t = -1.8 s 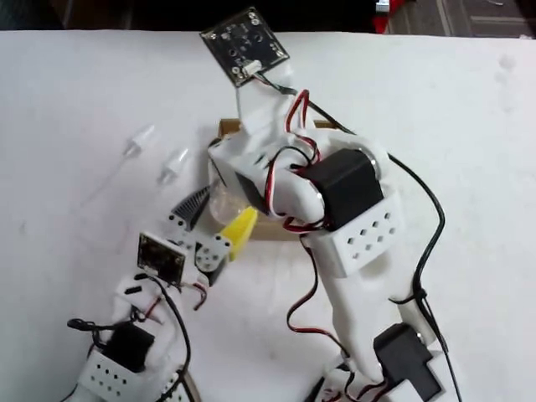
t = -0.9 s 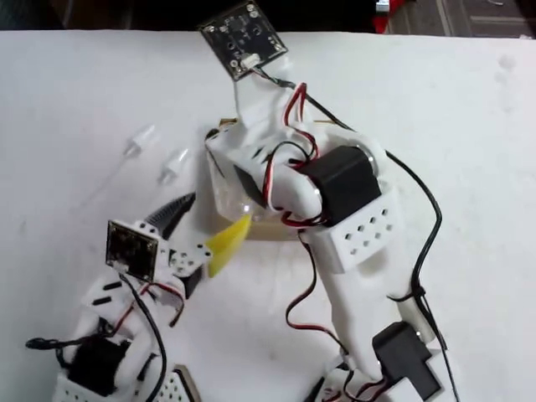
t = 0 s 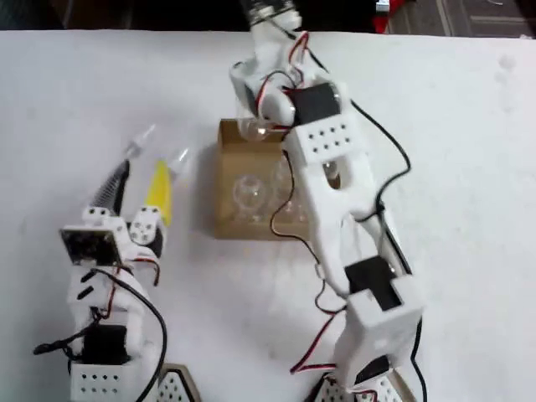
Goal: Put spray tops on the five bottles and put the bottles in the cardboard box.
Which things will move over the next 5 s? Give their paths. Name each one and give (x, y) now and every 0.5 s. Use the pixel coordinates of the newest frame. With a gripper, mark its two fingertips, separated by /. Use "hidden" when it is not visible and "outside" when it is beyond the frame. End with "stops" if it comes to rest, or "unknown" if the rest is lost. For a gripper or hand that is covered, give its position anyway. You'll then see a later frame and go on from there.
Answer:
clear plastic bottle: (254, 120) (251, 131) (249, 142) (247, 151) (247, 151) (246, 151) (246, 152) (248, 156) (249, 165) (249, 172) (246, 178)
left gripper: (128, 159)/(162, 159) (125, 158)/(156, 157) (122, 157)/(150, 155) (119, 156)/(146, 153) (119, 156)/(146, 153) (119, 156)/(146, 153) (119, 156)/(146, 153) (119, 156)/(146, 153) (119, 156)/(146, 152) (109, 158)/(135, 154) (83, 162)/(108, 156)
right gripper: (239, 111)/(269, 115) (236, 123)/(266, 125) (233, 135)/(263, 134) (230, 144)/(260, 142) (230, 144)/(260, 142) (230, 145)/(260, 142) (228, 146)/(262, 142) (228, 149)/(266, 142) (240, 139)/(277, 134) (235, 146)/(267, 137) (211, 184)/(236, 162)

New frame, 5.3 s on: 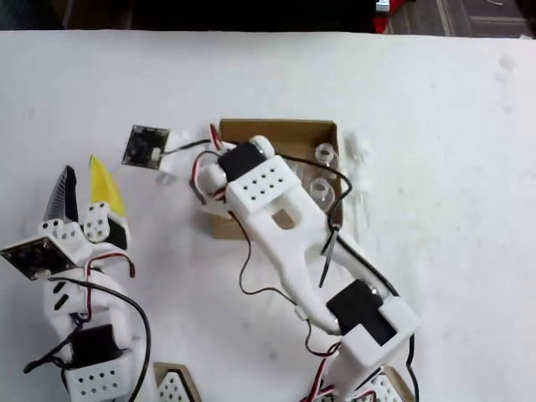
clear plastic bottle: (243, 183) (245, 184) (248, 183) (250, 180) (250, 180) (250, 180) (250, 180) (250, 180) (249, 180) (239, 163) (219, 118)
left gripper: (69, 165)/(92, 154) (69, 165)/(92, 154) (69, 165)/(92, 154) (102, 166)/(127, 161) (165, 166)/(193, 172) (196, 165)/(225, 174) (227, 163)/(256, 176) (244, 165)/(275, 179) (243, 171)/(272, 185) (237, 153)/(262, 168) (217, 104)/(243, 119)
right gripper: (206, 205)/(229, 178) (207, 207)/(229, 180) (205, 200)/(228, 175) (228, 171)/(259, 154) (283, 156)/(319, 151) (318, 189)/(353, 187) (352, 222)/(386, 223) (373, 241)/(406, 245) stops

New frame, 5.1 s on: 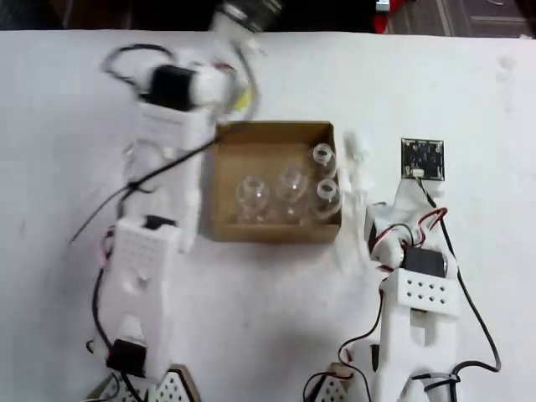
clear plastic bottle: (215, 109) (99, 67) (95, 174) (104, 214) (111, 221) (122, 223) (130, 213) (134, 213) (138, 210) (141, 203) (145, 196)
white spray top with tube: hidden (168, 173) (168, 173) (168, 173) (168, 173) (166, 174) (157, 171) (156, 170) (155, 170) (161, 172) (170, 175)
left gripper: (213, 94)/(240, 109) (90, 65)/(127, 59) (82, 159)/(116, 162) (90, 203)/(124, 195) (93, 208)/(123, 197) (86, 193)/(133, 182) (90, 178)/(131, 206) (85, 186)/(101, 233) (119, 185)/(129, 231) (126, 187)/(133, 227) (126, 190)/(134, 223)
right gripper: (371, 242)/(405, 246) (370, 244)/(405, 248) (374, 243)/(408, 249) (379, 251)/(411, 260) (377, 253)/(411, 261) stops

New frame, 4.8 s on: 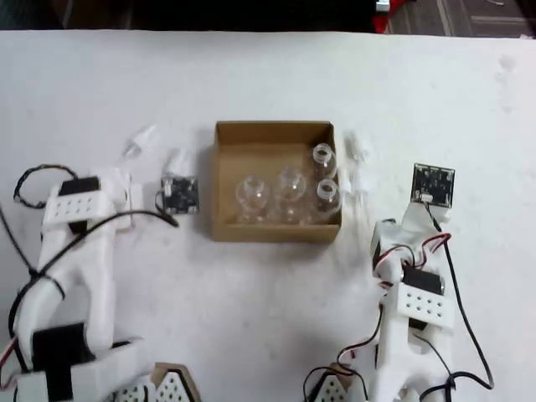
clear plastic bottle: (139, 199) (153, 190) (160, 190) (165, 189) (168, 189) (168, 185) (167, 173) (174, 141) (209, 112) (230, 123) (231, 136)
left gripper: (126, 191)/(131, 223) (127, 189)/(138, 224) (153, 181)/(164, 224) (174, 174)/(184, 224) (175, 176)/(184, 226) (173, 177)/(180, 217) (165, 165)/(177, 193) (162, 120)/(189, 134) (199, 76)/(228, 77) (223, 82)/(247, 84) (221, 91)/(243, 93)

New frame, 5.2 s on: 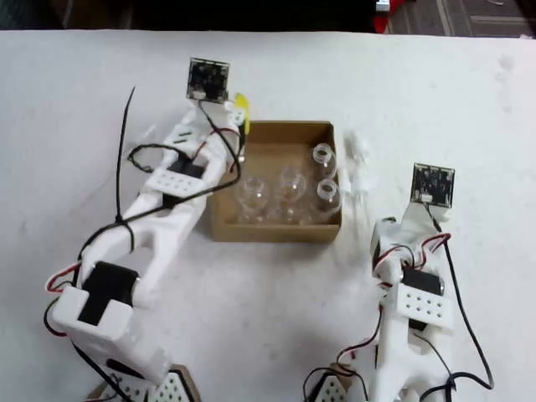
white spray top with tube: hidden hidden hidden (173, 171) (173, 171) (173, 170) (171, 168) (170, 168) (169, 168) (169, 168) (161, 144)
left gripper: (220, 92)/(242, 94) (196, 92)/(223, 94) (171, 92)/(204, 95) (153, 99)/(190, 103) (160, 131)/(193, 139) (162, 146)/(194, 154) (165, 152)/(193, 160) (171, 152)/(189, 158) (174, 152)/(187, 156) (174, 152)/(187, 156) (166, 128)/(179, 132)

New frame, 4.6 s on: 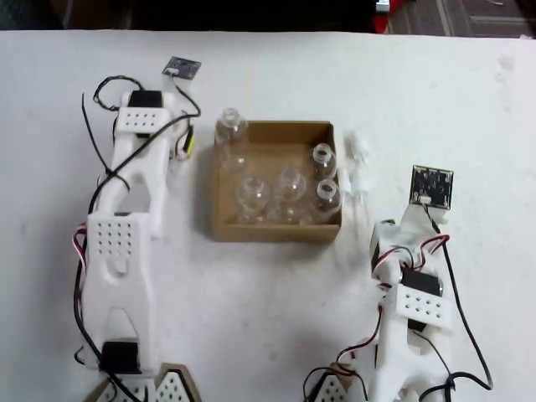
white spray top with tube: (169, 168) (159, 138) (124, 95) (88, 51) (82, 61) (127, 55) (173, 39) (201, 40) (203, 39) (209, 43) (215, 60)
left gripper: (174, 152)/(187, 156) (164, 122)/(177, 126) (122, 77)/(146, 80) (80, 32)/(115, 34) (70, 39)/(109, 43) (114, 39)/(147, 38) (162, 25)/(189, 23) (191, 24)/(215, 25) (193, 25)/(218, 24) (199, 30)/(223, 30) (205, 47)/(228, 47)

